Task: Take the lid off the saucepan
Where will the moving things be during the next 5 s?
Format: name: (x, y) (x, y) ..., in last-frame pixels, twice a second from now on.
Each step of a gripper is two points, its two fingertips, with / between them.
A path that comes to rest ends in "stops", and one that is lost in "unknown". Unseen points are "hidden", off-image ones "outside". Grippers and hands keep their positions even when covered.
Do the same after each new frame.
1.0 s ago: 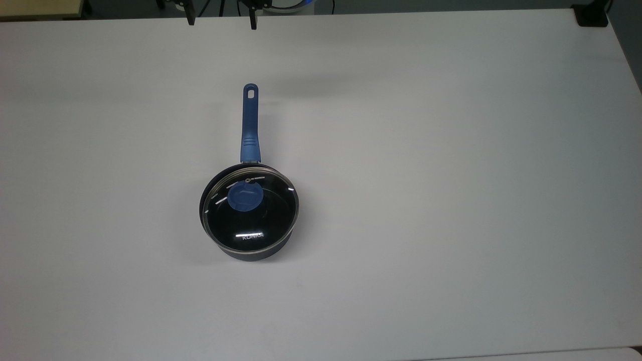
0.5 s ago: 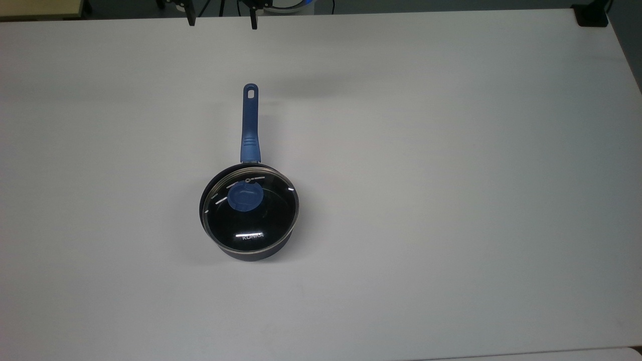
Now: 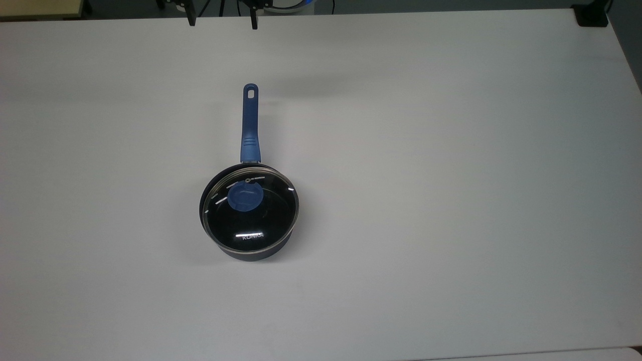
glass lid with blue knob: (251, 209) (251, 209) (251, 209) (251, 209) (252, 209) (255, 212) (253, 213) (215, 173) (160, 127) (146, 131) (148, 132)
gripper: (196, 24)/(252, 26) (197, 24)/(253, 26) (196, 31)/(251, 32) (208, 105)/(262, 110) (231, 169)/(277, 183) (234, 187)/(277, 202) (239, 193)/(270, 204) (206, 166)/(238, 178) (129, 96)/(161, 105) (130, 114)/(158, 120) (114, 104)/(157, 115)

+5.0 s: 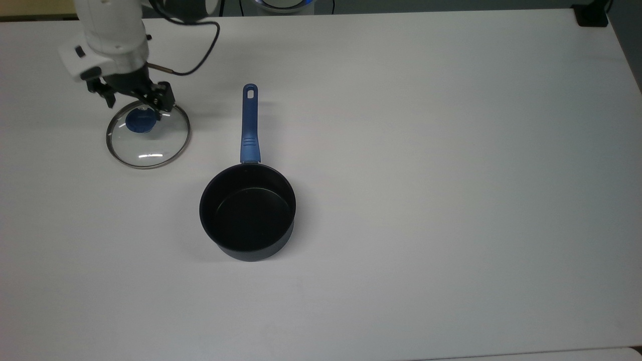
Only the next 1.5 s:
gripper: (115, 105)/(158, 116) (111, 53)/(163, 68) (193, 18)/(246, 27) (195, 27)/(250, 29)

